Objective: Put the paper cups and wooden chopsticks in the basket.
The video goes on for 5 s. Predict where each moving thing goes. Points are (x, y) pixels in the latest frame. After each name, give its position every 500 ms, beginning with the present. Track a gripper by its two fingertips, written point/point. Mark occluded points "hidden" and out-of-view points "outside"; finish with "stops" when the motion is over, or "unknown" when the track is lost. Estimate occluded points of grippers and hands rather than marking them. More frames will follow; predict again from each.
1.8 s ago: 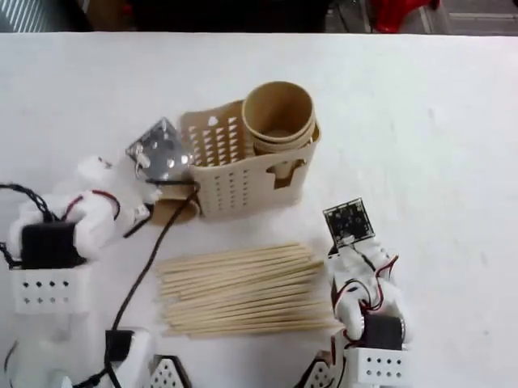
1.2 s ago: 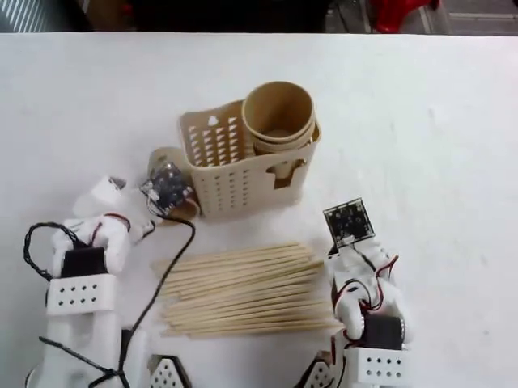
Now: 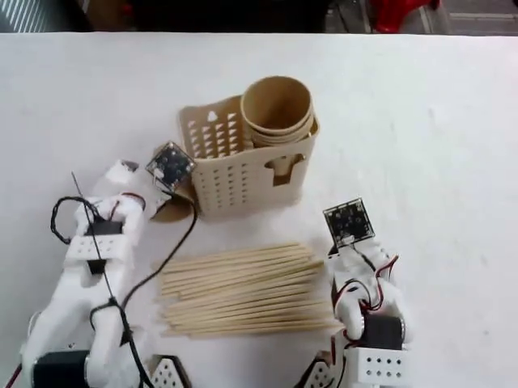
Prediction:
brown paper cup: (172, 185) (163, 175) (134, 162) (185, 128) (230, 122) (275, 116) (271, 120) (276, 117) (282, 112) (280, 113) (278, 114)
left gripper: (171, 198)/(151, 194) (155, 186)/(147, 183) (116, 171)/(108, 167) (162, 145)/(152, 139) (209, 132)/(199, 126) (256, 119)/(246, 113) (251, 124)/(241, 118) (255, 125)/(240, 117) (261, 123)/(240, 111) (265, 112)/(244, 103) (269, 101)/(248, 95)

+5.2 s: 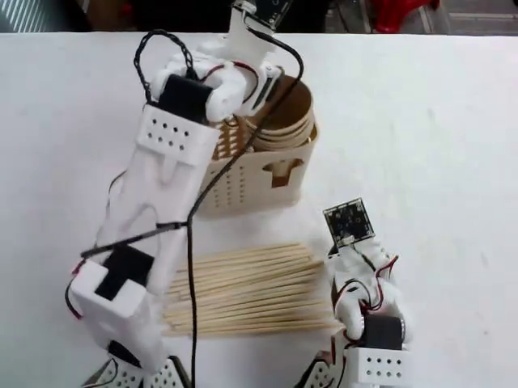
wooden chopsticks: (229, 255) (229, 255) (229, 255) (229, 255) (229, 255) (229, 255) (229, 255) (229, 259) (229, 265) stops
left gripper: (271, 97)/(250, 91) (270, 109)/(251, 100) (267, 103)/(245, 94) (146, 98)/(122, 97) (127, 151)/(102, 152) (119, 176)/(95, 179) (115, 176)/(91, 179) stops
right gripper: (333, 257)/(343, 254) (333, 257)/(343, 254) (333, 257)/(343, 254) (332, 261)/(342, 257) (309, 252)/(321, 243) (266, 264)/(274, 244) (244, 277)/(247, 250) (245, 272)/(247, 254) (251, 274)/(253, 262) (254, 279)/(257, 264) (253, 276)/(256, 246)

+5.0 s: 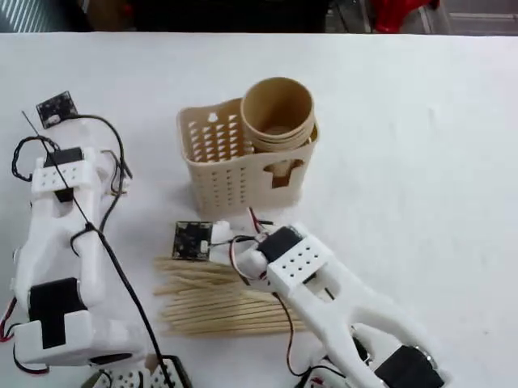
wooden chopsticks: (229, 266) (229, 264) (229, 264) (232, 270) (233, 268) (233, 265) (233, 261) (238, 252) (236, 207) (229, 97) (205, 82)
right gripper: (253, 276)/(256, 246) (245, 272)/(248, 244) (244, 272)/(245, 254) (249, 276)/(248, 263) (248, 274)/(248, 263) (247, 270)/(247, 260) (245, 266)/(246, 257) (249, 259)/(250, 250) (248, 220)/(252, 212) (225, 90)/(234, 86) (196, 73)/(206, 70)

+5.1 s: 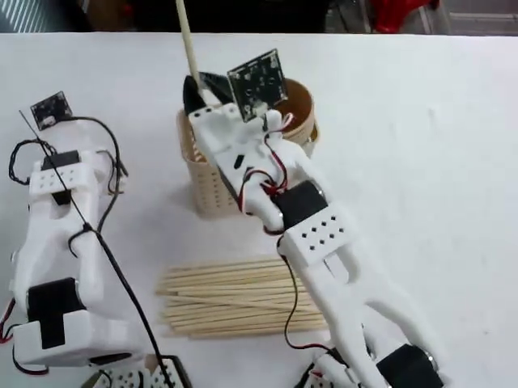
wooden chopsticks: (200, 85) (208, 143) (211, 165) stops
wooden chopsticks: (239, 266) (239, 266) (239, 266) (239, 266) (239, 266) (239, 266) (240, 268) (241, 270) (246, 258) (247, 228) (219, 150)
right gripper: (190, 77)/(200, 74) (206, 111)/(222, 108) (218, 154)/(234, 148) (228, 204)/(239, 193) (238, 254)/(244, 238) (240, 268)/(243, 251) (242, 272)/(243, 258) (244, 274)/(245, 265) (248, 262)/(249, 254) (247, 232)/(250, 224) (214, 147)/(220, 141)

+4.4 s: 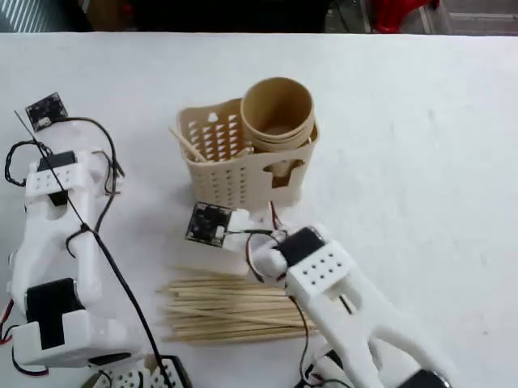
wooden chopsticks: (253, 244) (225, 166) (197, 87) (209, 113) (220, 139) stops
wooden chopsticks: (240, 280) (240, 280) (240, 280) (240, 280) (240, 280) (240, 280) (240, 284) (240, 285) (240, 283) (240, 265) (239, 210)
wooden chopsticks: (236, 289) (236, 289) (236, 289) (236, 289) (236, 289) (236, 289) (236, 289) (237, 290) (237, 288) (238, 279) (240, 276)
right gripper: (253, 249)/(256, 241) (220, 164)/(226, 158) (187, 79)/(197, 74) (210, 120)/(223, 112) (232, 160)/(249, 150) (247, 272)/(253, 249) (244, 285)/(248, 264) (248, 291)/(250, 272) (250, 292)/(251, 276) (248, 271)/(250, 262) (247, 220)/(252, 212)

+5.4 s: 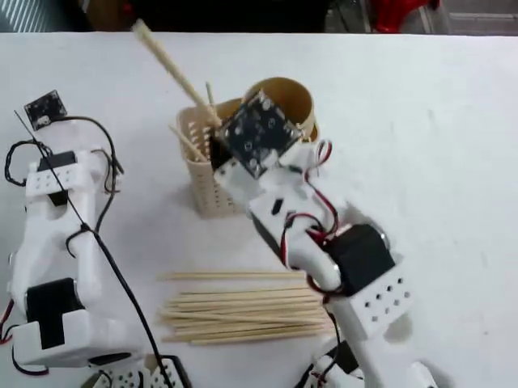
wooden chopsticks: (220, 139) (211, 143) (206, 145) stops
wooden chopsticks: (215, 120) (206, 133) (202, 143) stops
wooden chopsticks: (240, 276) (240, 276) (240, 276) (240, 276) (240, 276) (240, 276) (240, 276) (240, 276) (236, 269) (233, 259) (240, 235)
left gripper: (108, 176)/(85, 180) (108, 176)/(85, 180) (108, 176)/(85, 180) (114, 184)/(85, 182) (122, 224)/(87, 194) (151, 255)/(124, 216) (195, 268)/(182, 240) (212, 278)/(207, 255) (214, 276)/(211, 262) (215, 268)/(212, 260) (214, 249)/(211, 241)
right gripper: (215, 131)/(223, 124) (188, 84)/(197, 80) (193, 98)/(207, 93) (282, 204)/(298, 197) (337, 264)/(350, 258) (345, 275)/(358, 270) (348, 275)/(361, 270) stops

